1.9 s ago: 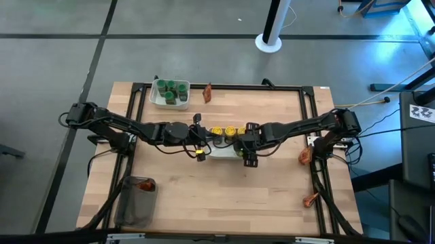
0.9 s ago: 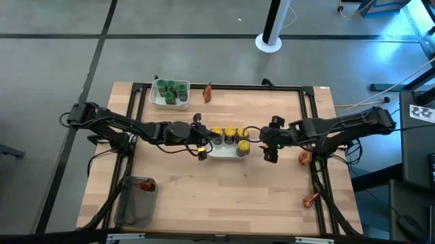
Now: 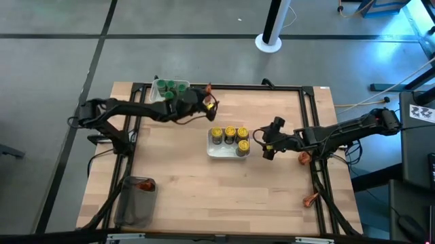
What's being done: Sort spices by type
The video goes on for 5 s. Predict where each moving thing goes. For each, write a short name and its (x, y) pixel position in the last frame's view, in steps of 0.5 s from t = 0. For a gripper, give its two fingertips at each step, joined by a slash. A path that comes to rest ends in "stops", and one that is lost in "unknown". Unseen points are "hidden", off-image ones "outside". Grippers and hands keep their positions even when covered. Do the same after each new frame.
brown toy chicken wing: (207, 93) (207, 93) hidden hidden (208, 93) (209, 93) hidden hidden hidden (187, 167) (165, 190)
robot's left gripper: (212, 95)/(219, 103) (200, 84)/(210, 90) (203, 84)/(212, 89) (205, 89)/(213, 94) (206, 91)/(210, 94) (207, 96)/(207, 96) (211, 97)/(211, 98) (208, 110)/(209, 110) (199, 137)/(199, 138) (188, 167)/(188, 168) (165, 193)/(165, 194)

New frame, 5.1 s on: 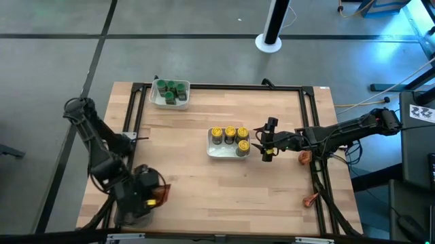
brown toy chicken wing: (160, 195) (155, 195) (149, 195) (145, 195) hidden (148, 195) stops
robot's left gripper: (158, 195)/(158, 196) (143, 192)/(143, 193) (144, 196)/(144, 196) (147, 196)/(147, 197) (143, 194)/(146, 199) (144, 189)/(149, 194) (172, 170)/(177, 177) (196, 144)/(199, 152) (217, 137)/(219, 146) (230, 139)/(231, 147) (227, 136)/(228, 145)
robot's right gripper: (252, 143)/(254, 130) (251, 143)/(253, 130) (251, 144)/(253, 131) (251, 144)/(253, 131) (251, 144)/(253, 131) (251, 144)/(253, 131) (251, 144)/(253, 131) (251, 144)/(253, 131) (259, 145)/(261, 132) (284, 150)/(288, 138) (300, 162)/(310, 154)

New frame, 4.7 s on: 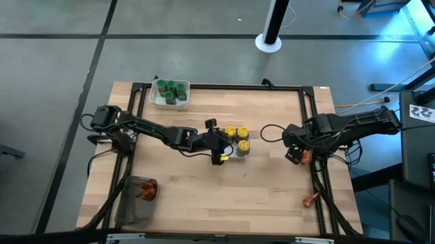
brown toy chicken wing: (305, 156) hidden hidden hidden hidden hidden hidden (267, 161) (252, 165) (244, 169) (240, 175)
robot's left gripper: (228, 135)/(230, 144) (227, 137)/(228, 145) (227, 137)/(229, 145) (227, 137)/(229, 145) (228, 137)/(229, 145) (228, 137)/(229, 145) (228, 137)/(230, 145) (228, 137)/(230, 145) (231, 139)/(232, 147) (225, 151)/(226, 160) (214, 161)/(215, 170)
robot's right gripper: (292, 155)/(299, 145) (302, 163)/(313, 156) (305, 161)/(316, 154) (300, 160)/(312, 153) (299, 158)/(307, 153) (301, 154)/(301, 153) (286, 159)/(286, 159) (272, 161)/(272, 160) (260, 162)/(260, 162) (247, 167)/(247, 167) (245, 175)/(245, 174)

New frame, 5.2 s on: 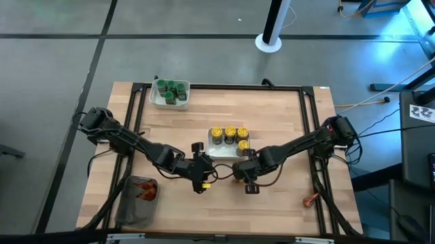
brown toy chicken wing: (239, 178) (238, 178) (237, 178) (237, 178) (237, 178) (237, 178) (237, 178) (237, 178) (236, 179) (233, 182) (222, 194)
robot's left gripper: (214, 162)/(215, 170) (215, 160)/(216, 169) (215, 161)/(216, 169) (218, 161)/(219, 170) (225, 161)/(227, 171) (232, 161)/(235, 175) (235, 164)/(239, 177) (235, 167)/(239, 180) (236, 172)/(237, 179) (236, 179)/(236, 179) (224, 191)/(224, 191)
robot's right gripper: (244, 175)/(244, 175) (242, 174)/(242, 174) (238, 176)/(238, 172) (249, 173)/(248, 166) (271, 168)/(270, 160) (271, 170)/(271, 163) (266, 166)/(267, 160) stops

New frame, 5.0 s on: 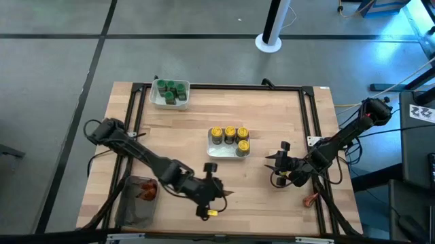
brown toy chicken wing: (222, 194) (191, 204) (162, 205) (149, 206) (143, 207) (143, 207) (143, 207) (143, 208) (143, 208) (143, 208) hidden
robot's left gripper: (224, 191)/(224, 191) (192, 202)/(192, 202) (165, 203)/(165, 203) (150, 204)/(150, 204) (144, 205)/(144, 205) (144, 204)/(144, 204) (143, 205)/(143, 205) (144, 203)/(144, 203) (149, 201)/(149, 202) (147, 200)/(150, 203) (153, 193)/(157, 198)

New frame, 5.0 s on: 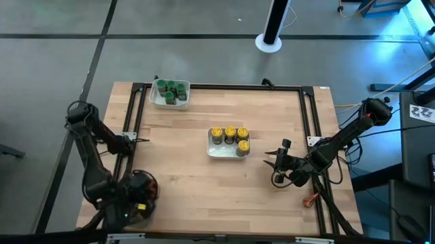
brown toy chicken drumstick: (310, 200) (310, 200) (310, 200) (310, 200) (310, 200) (310, 200) (310, 200) (310, 200) (309, 199) (289, 190) (267, 184)
robot's left gripper: (153, 193)/(157, 198) (182, 185)/(185, 191) (198, 164)/(201, 171) (199, 161)/(201, 168) (202, 157)/(204, 164) (207, 152)/(208, 159) (207, 149)/(209, 156) (207, 149)/(209, 156) (207, 149)/(209, 156) (208, 150)/(210, 156) (218, 155)/(220, 162)
robot's right gripper: (264, 160)/(265, 153) (264, 161)/(265, 154) (261, 170)/(262, 157) (273, 180)/(272, 165) (289, 186)/(291, 172) (304, 197)/(308, 185) (314, 206)/(315, 191) (316, 204)/(314, 190) (312, 196)/(312, 196) (292, 190)/(292, 189) (269, 182)/(269, 182)

